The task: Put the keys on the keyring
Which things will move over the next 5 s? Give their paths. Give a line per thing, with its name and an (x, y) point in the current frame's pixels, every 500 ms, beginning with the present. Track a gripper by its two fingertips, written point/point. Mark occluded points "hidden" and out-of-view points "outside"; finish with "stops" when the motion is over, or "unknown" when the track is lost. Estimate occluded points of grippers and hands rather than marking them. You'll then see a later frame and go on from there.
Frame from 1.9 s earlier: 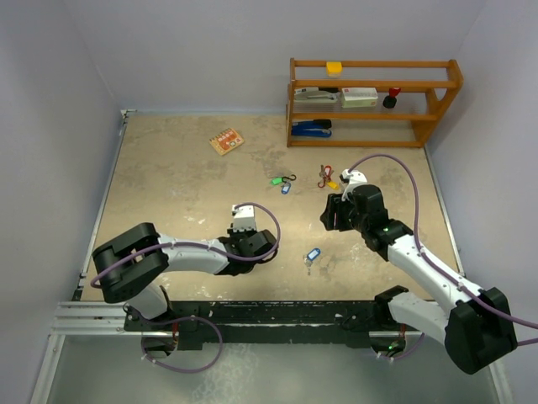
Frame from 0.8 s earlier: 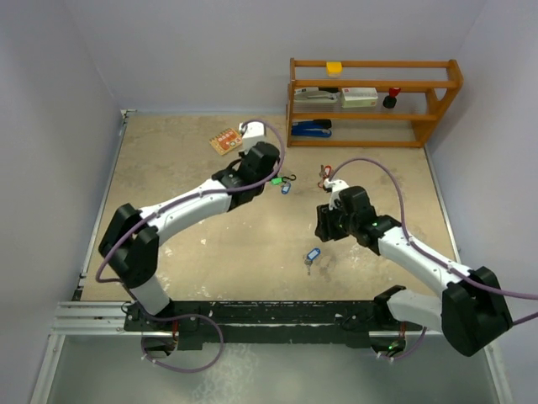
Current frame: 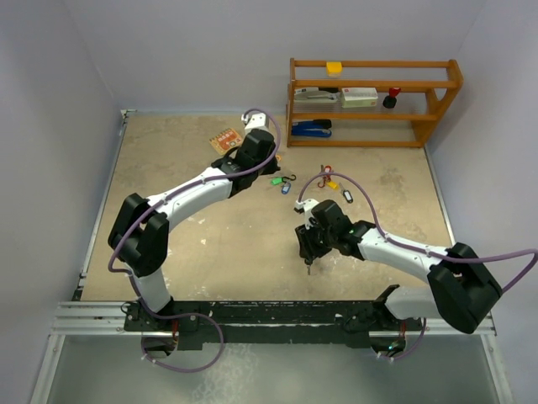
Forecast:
key with blue tag: (312, 258) (311, 259) (309, 260) (309, 255) (309, 254) (309, 254) (309, 254) (310, 256) (307, 254) (305, 227) (301, 211)
orange carabiner keyring: (277, 157) (276, 159) (274, 160) (272, 161) (270, 161) (269, 162) (269, 162) (269, 162) (269, 162) hidden (295, 198)
robot's left gripper: (274, 161)/(275, 161) (272, 162)/(273, 162) (269, 162)/(270, 162) (268, 164)/(268, 164) (266, 165)/(267, 164) (265, 163)/(266, 163) (265, 164)/(266, 164) (265, 164)/(266, 164) (265, 164)/(266, 164) (268, 171)/(269, 171) (289, 194)/(290, 195)
robot's right gripper: (300, 254)/(309, 249) (301, 256)/(308, 252) (305, 255)/(305, 255) (303, 245)/(303, 245) (293, 234)/(302, 229) (298, 247)/(308, 242) (299, 252)/(307, 247) (300, 251)/(302, 249) (302, 242)/(302, 242) (303, 217)/(303, 217) (302, 200)/(302, 200)

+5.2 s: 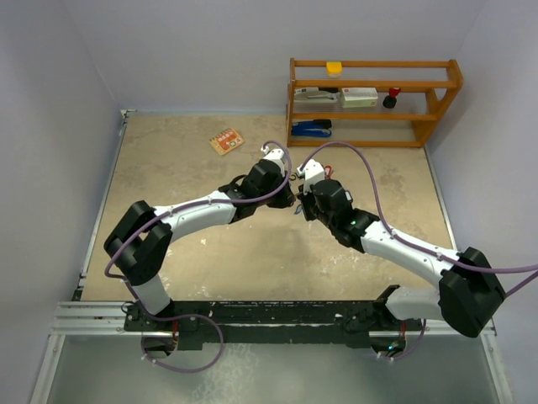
key with blue tag: (299, 207) (300, 206) (299, 206) (300, 204) (297, 206) (295, 209) (297, 198) (285, 187) stops
orange carabiner keyring: (295, 198) (296, 199) (297, 199) (298, 199) (298, 200) (299, 200) (298, 192) (287, 179) stops
robot's left gripper: (293, 198)/(294, 198) (295, 200)/(296, 200) (296, 200)/(297, 200) (298, 202)/(299, 202) (298, 203)/(299, 203) (298, 202)/(299, 203) (296, 194)/(297, 194) (286, 182)/(287, 182) stops
robot's right gripper: (301, 199)/(301, 199) (301, 197)/(301, 197) (301, 198)/(301, 198) (304, 197)/(304, 197) (306, 195)/(306, 195) (305, 197)/(321, 191) (329, 188)/(346, 188) (337, 187)/(353, 190) (337, 186)/(355, 189) (334, 187)/(350, 190) (336, 198)/(351, 201)

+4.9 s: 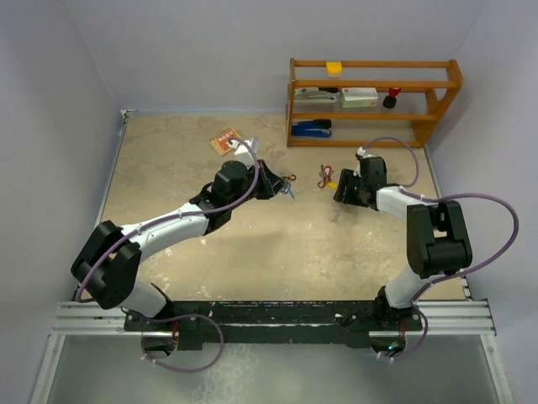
key with blue tag: (288, 189) (286, 190) (283, 189) (282, 189) (281, 190) (281, 191) (284, 192) (285, 194) (286, 196) (289, 198) (296, 196)
orange carabiner keyring: (287, 179) (287, 181) (286, 183) (285, 184) (285, 184) (286, 185) (288, 187) (289, 190) (290, 193) (294, 194) (301, 191)
robot's left gripper: (285, 181)/(286, 181) (284, 184)/(285, 183) (284, 185)/(285, 185) (282, 184)/(283, 184) (282, 184)/(282, 184) (283, 186)/(284, 186) (286, 189)/(287, 189) (287, 189)/(288, 189) (288, 192)/(289, 192) (291, 196)/(292, 196) (299, 192)/(300, 192)
robot's right gripper: (335, 197)/(350, 200) (339, 198)/(353, 200) (339, 195)/(352, 196) (341, 196)/(349, 196) (343, 196)/(348, 197) (346, 181)/(351, 182) (336, 180)/(341, 180) (322, 201)/(326, 200) (320, 196)/(324, 195) (316, 192)/(320, 191) (315, 193)/(319, 191)

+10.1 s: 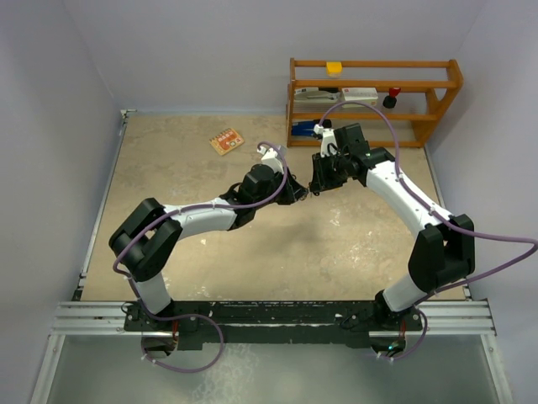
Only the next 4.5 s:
key with blue tag: (303, 196) (305, 194) (310, 192) (314, 189) (316, 193) (326, 205) (324, 214) (317, 215) (304, 215) (303, 215)
key with black tag: (315, 193) (317, 192) (318, 190) (320, 189) (327, 189) (335, 202) (331, 212) (319, 219) (301, 224) (299, 225)
orange carabiner keyring: (307, 192) (310, 191) (314, 190) (316, 187) (321, 188) (330, 203) (328, 213) (320, 218) (306, 221) (305, 221)
robot's left gripper: (306, 191)/(307, 191) (306, 190)/(309, 190) (303, 191)/(309, 191) (280, 184)/(287, 182) (268, 183)/(275, 181) (261, 183)/(275, 177) (255, 187)/(272, 180) (251, 186)/(268, 178) (233, 181)/(252, 172) (194, 184)/(214, 170)
robot's right gripper: (313, 188)/(317, 187) (313, 188)/(318, 187) (316, 186)/(320, 185) (318, 184)/(322, 183) (325, 183)/(329, 182) (332, 198)/(336, 197) (331, 211)/(335, 210) (310, 211)/(323, 207) (322, 187)/(345, 190) (375, 183)/(396, 204)

